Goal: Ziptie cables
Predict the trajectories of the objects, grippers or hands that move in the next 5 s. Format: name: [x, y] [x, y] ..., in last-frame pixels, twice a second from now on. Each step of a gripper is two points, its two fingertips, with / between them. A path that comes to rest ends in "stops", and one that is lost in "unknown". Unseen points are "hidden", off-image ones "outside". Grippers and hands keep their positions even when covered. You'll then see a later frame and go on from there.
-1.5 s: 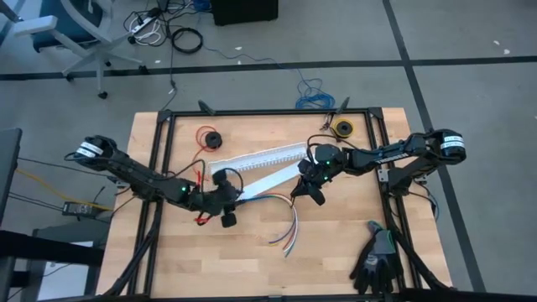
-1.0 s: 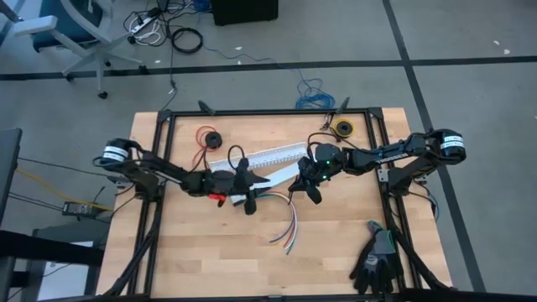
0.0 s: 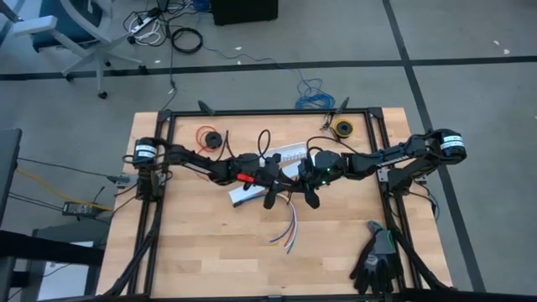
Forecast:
robot's left gripper: [297, 183]/[297, 187] [297, 186]/[297, 186] [297, 182]/[297, 182] [296, 173]/[296, 173] [295, 178]/[295, 182] [295, 181]/[294, 188] [298, 180]/[298, 186] [298, 182]/[298, 182] [299, 181]/[299, 181] [298, 176]/[298, 176] [298, 168]/[298, 168]

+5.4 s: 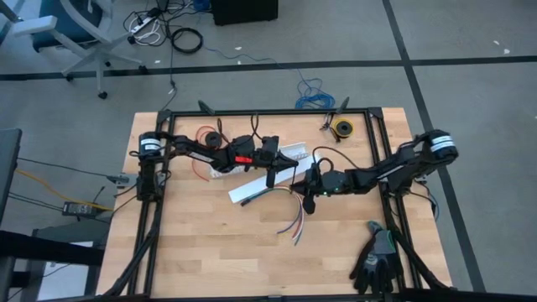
robot's left gripper: [298, 162]/[298, 162] [296, 154]/[296, 154] [294, 142]/[294, 142] [294, 141]/[294, 141] [295, 152]/[294, 155] [292, 163]/[290, 169] [274, 181]/[273, 186] [262, 187]/[262, 193] [249, 191]/[249, 197] [244, 196]/[244, 202] [246, 197]/[247, 202]
robot's right gripper: [290, 190]/[290, 188] [285, 198]/[286, 196] [286, 199]/[287, 197] [288, 200]/[288, 199] [286, 201]/[286, 198] [291, 200]/[291, 197] [307, 202]/[307, 200] [313, 216]/[313, 216] [322, 222]/[322, 222] [315, 220]/[315, 220] [309, 213]/[310, 212]

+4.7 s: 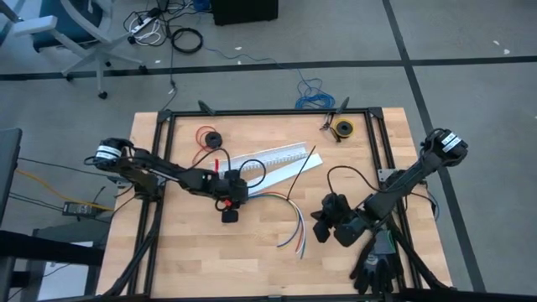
multicolored wire bundle: [287, 215] [287, 216] [287, 217] [287, 217] [286, 215] [289, 210] [289, 199] [283, 178] [277, 166] [275, 161] [272, 153]
black zip tie: [300, 174] [302, 175] [304, 175] [305, 176] [303, 175] [299, 175] [296, 168] [292, 155] [283, 147] [275, 142] [273, 121]
robot's left gripper: [244, 197]/[244, 203] [247, 197]/[247, 199] [249, 199]/[249, 201] [249, 198]/[249, 201] [253, 196]/[253, 198] [256, 182]/[256, 185] [262, 176]/[263, 178] [254, 153]/[255, 156] [246, 150]/[247, 152] [236, 157]/[238, 160] [233, 165]/[234, 167]
robot's right gripper: [311, 215]/[311, 215] [308, 213]/[309, 212] [305, 222]/[309, 218] [294, 229]/[300, 224] [299, 220]/[305, 217] [302, 214]/[307, 211] [293, 206]/[298, 202] [291, 200]/[296, 196] [294, 198]/[294, 198] [303, 193]/[304, 192] [309, 169]/[309, 169]

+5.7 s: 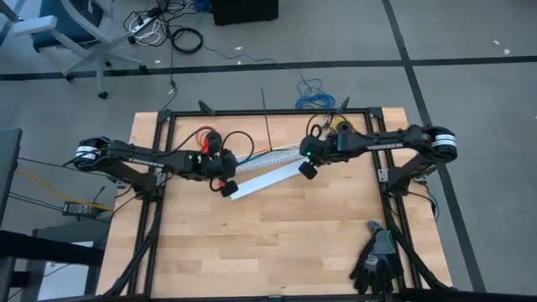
multicolored wire bundle: [270, 152] [268, 154] [265, 155] [262, 156] [261, 157] stops
black zip tie: [267, 121] [265, 124] [262, 126] [259, 128] [257, 132] [255, 132] stops
robot's left gripper: [231, 167]/[232, 169] [227, 166]/[228, 168] [222, 168]/[223, 170] [215, 166]/[217, 168] [213, 166]/[215, 168] [211, 165]/[212, 167] [208, 163]/[212, 168] [205, 157]/[209, 163] [214, 149]/[218, 155] [227, 159]/[231, 165] [241, 168]/[243, 175]
robot's right gripper: [311, 155]/[311, 155] [309, 152]/[310, 152] [306, 151]/[307, 150] [304, 153]/[304, 152] [301, 153]/[302, 151] [302, 153]/[303, 151] [302, 153]/[303, 151] [303, 154]/[304, 153] [307, 153]/[308, 152] [331, 154]/[332, 153] [322, 182]/[323, 181]

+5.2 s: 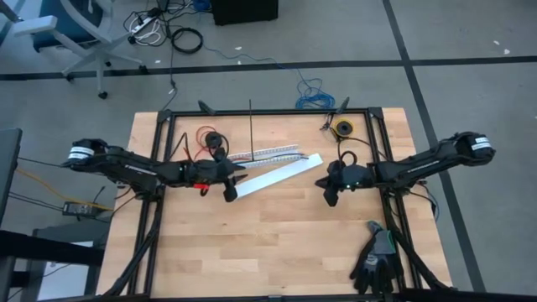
robot's left gripper: [246, 168]/[248, 175] [254, 169]/[256, 176] [253, 173]/[255, 180] [258, 174]/[261, 182] [280, 173]/[284, 184] [290, 165]/[294, 176] [291, 164]/[293, 177] [262, 165]/[266, 177] [239, 166]/[244, 177] [231, 167]/[236, 177] [236, 170]/[239, 182]
robot's right gripper: [315, 183]/[315, 182] [313, 183]/[314, 182] [312, 182]/[312, 181] [312, 182]/[312, 181] [312, 182]/[313, 180] [313, 182]/[313, 181] [311, 177]/[311, 176] [290, 179]/[290, 178] [256, 184]/[256, 183] [251, 189]/[247, 181] [246, 192]/[240, 181]

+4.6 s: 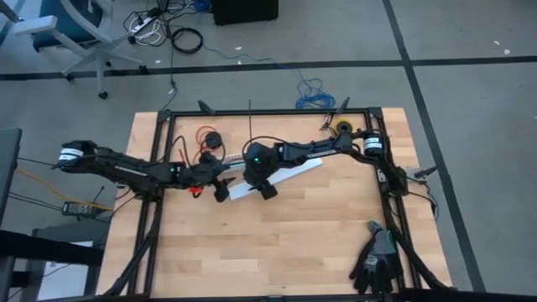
robot's right gripper: [248, 189]/[244, 180] [246, 193]/[240, 182] [245, 193]/[240, 182] [246, 195]/[241, 185] [250, 200]/[244, 189] [255, 199]/[249, 189] [254, 195]/[249, 183] [250, 193]/[245, 180] [255, 188]/[251, 176] [255, 189]/[252, 178] [258, 190]/[255, 180]

